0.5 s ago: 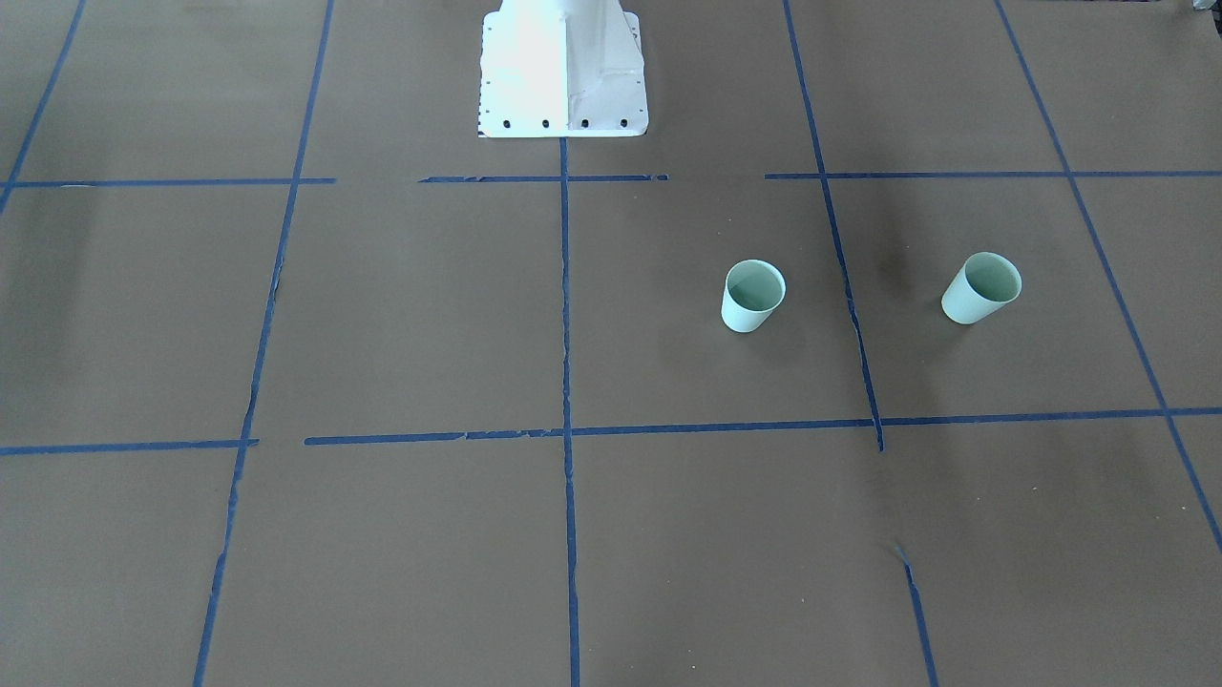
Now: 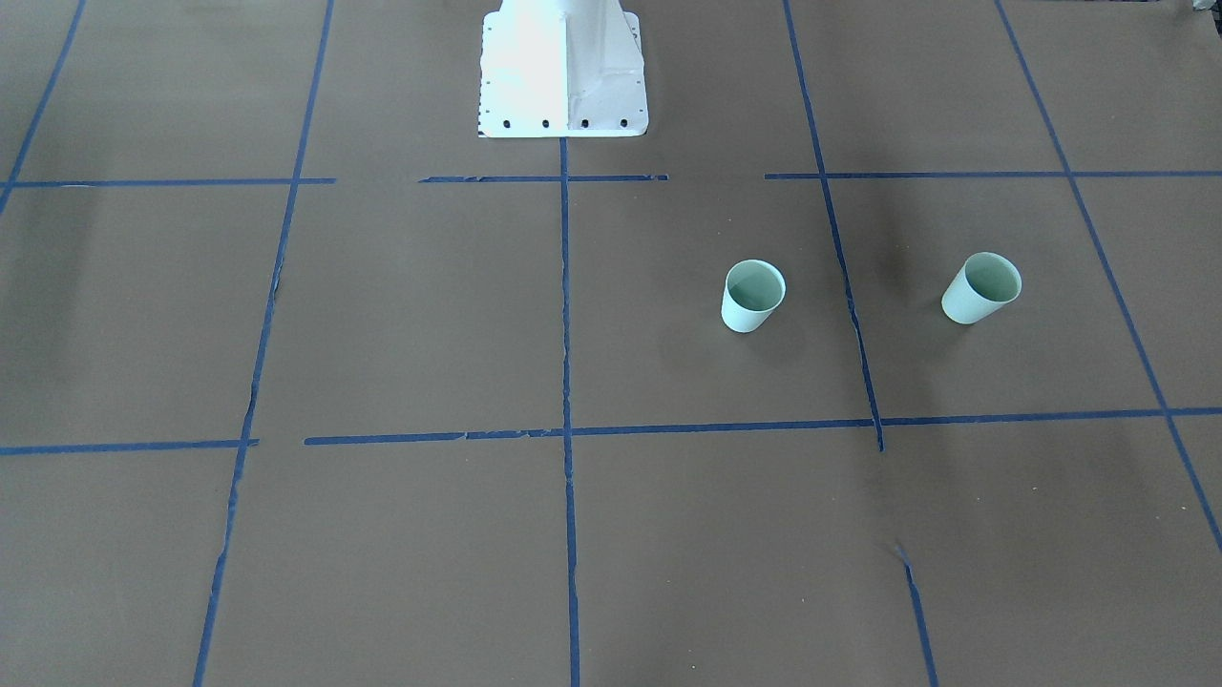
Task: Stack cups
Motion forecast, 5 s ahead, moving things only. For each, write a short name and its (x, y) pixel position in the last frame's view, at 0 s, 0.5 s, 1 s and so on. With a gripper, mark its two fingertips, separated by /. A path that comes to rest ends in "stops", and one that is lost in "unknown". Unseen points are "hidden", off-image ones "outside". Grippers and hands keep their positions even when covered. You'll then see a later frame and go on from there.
mint green cup: (981, 288) (981, 288) (981, 288) (981, 288) (981, 288) (981, 288) (977, 264) (929, 244) (842, 232) (798, 241) (778, 263)
robot's left gripper: outside outside (1200, 282)/(1132, 280) (1096, 280)/(1037, 283) (1043, 275)/(989, 278) (1011, 278)/(980, 280) (990, 270)/(988, 270) (998, 226)/(997, 226) (888, 214)/(886, 215) (799, 238)/(797, 238) (796, 256)/(794, 256)

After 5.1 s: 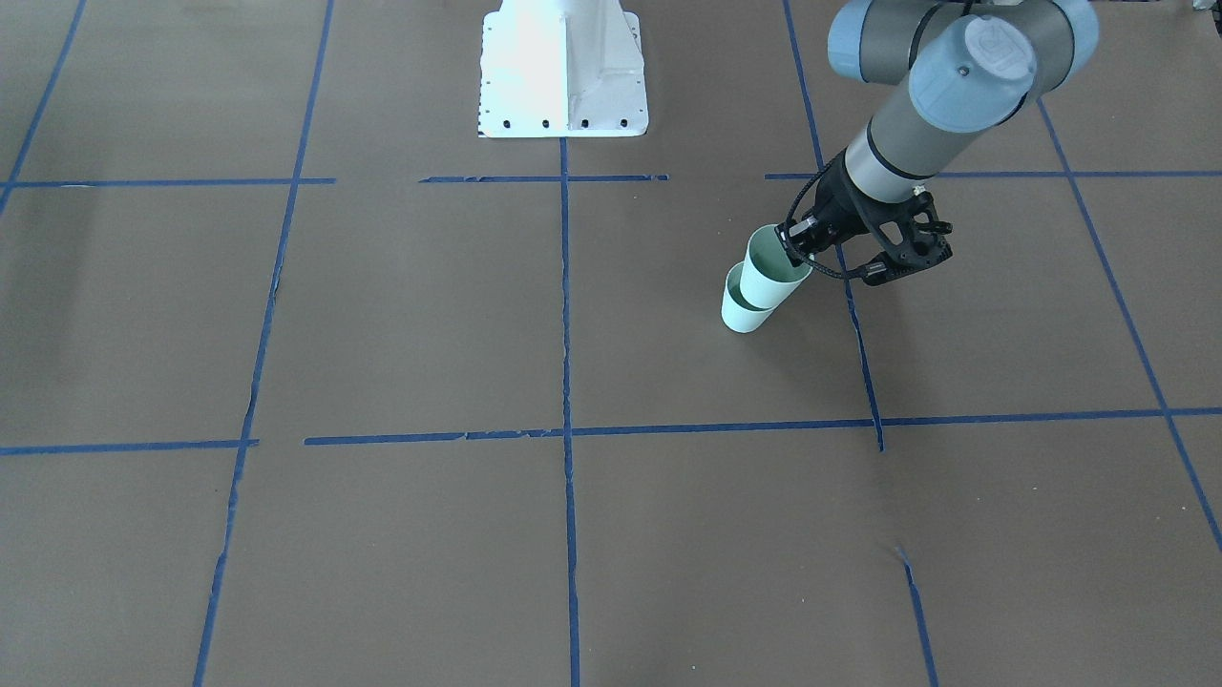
mint green cup: (773, 269) (765, 277) (758, 285) stops
robot's left gripper: (796, 258)/(794, 259) (795, 260)/(791, 261) (827, 249)/(775, 260) (951, 267)/(879, 265) (1163, 279)/(1082, 275) outside outside outside outside stops

